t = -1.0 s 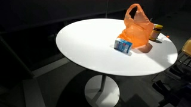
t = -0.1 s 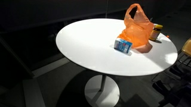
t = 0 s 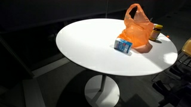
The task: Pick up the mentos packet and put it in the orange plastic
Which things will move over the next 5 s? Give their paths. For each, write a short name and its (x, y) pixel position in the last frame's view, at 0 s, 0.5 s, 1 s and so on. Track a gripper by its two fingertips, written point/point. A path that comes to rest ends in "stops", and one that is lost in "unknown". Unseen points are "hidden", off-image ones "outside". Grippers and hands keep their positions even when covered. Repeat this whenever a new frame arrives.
black robot gripper: outside outside (181, 14)/(183, 8) (170, 18)/(172, 11) (167, 21)/(170, 14) (158, 29)/(161, 21) (146, 37)/(150, 28) (133, 40)/(139, 30) (132, 41)/(138, 31) (128, 45)/(133, 36) (124, 49)/(128, 42)

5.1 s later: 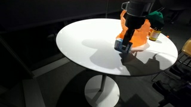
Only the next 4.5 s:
blue mentos packet: (123, 46) (119, 43) (118, 26) (128, 7) (138, 2) (148, 4) (144, 16) (140, 22) (136, 32) (135, 40)
black robot gripper: (123, 50)/(127, 43) (119, 46)/(121, 41) (118, 29)/(120, 26) (129, 7)/(131, 6) (138, 2)/(140, 1) (147, 6)/(148, 3) (144, 17)/(146, 14) (141, 22)/(143, 19) (139, 27)/(144, 21) (150, 20)/(154, 13)

